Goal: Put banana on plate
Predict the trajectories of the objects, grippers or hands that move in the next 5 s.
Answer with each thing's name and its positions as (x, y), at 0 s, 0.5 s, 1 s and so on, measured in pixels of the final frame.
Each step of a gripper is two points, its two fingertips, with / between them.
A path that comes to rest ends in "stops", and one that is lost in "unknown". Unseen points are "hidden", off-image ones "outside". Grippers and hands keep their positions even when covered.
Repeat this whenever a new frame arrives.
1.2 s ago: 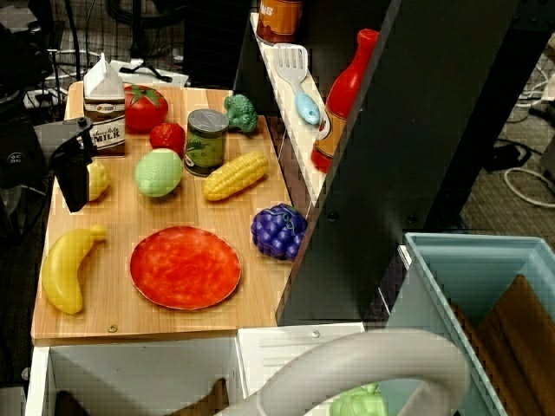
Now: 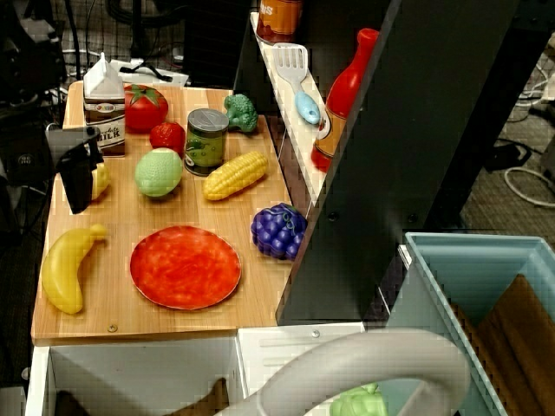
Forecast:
yellow toy banana: (68, 267) (68, 267) (68, 267) (68, 267) (68, 267) (68, 266) (72, 268) (75, 267) (73, 253) (83, 235) (115, 231)
black robot gripper: (9, 234)/(78, 212) (21, 244)/(90, 223) (37, 258)/(104, 239) (39, 261)/(104, 244) (40, 257)/(103, 241) (41, 262)/(103, 245) (41, 271)/(102, 254) (41, 276)/(100, 259) (40, 263)/(92, 249) (49, 248)/(101, 232) (82, 244)/(133, 226)

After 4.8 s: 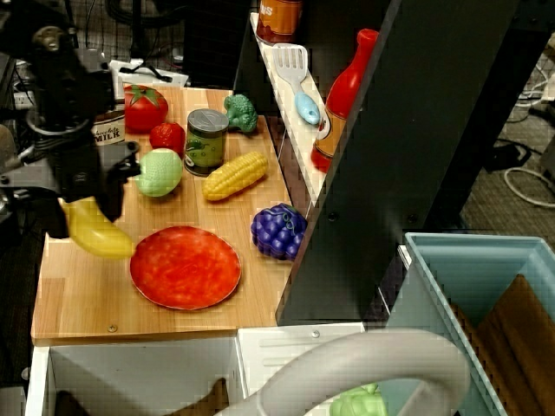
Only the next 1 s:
yellow toy banana: (94, 224) (148, 241) (181, 237)
black robot gripper: (60, 237)/(113, 219) (114, 253)/(164, 235) (148, 250)/(195, 231)

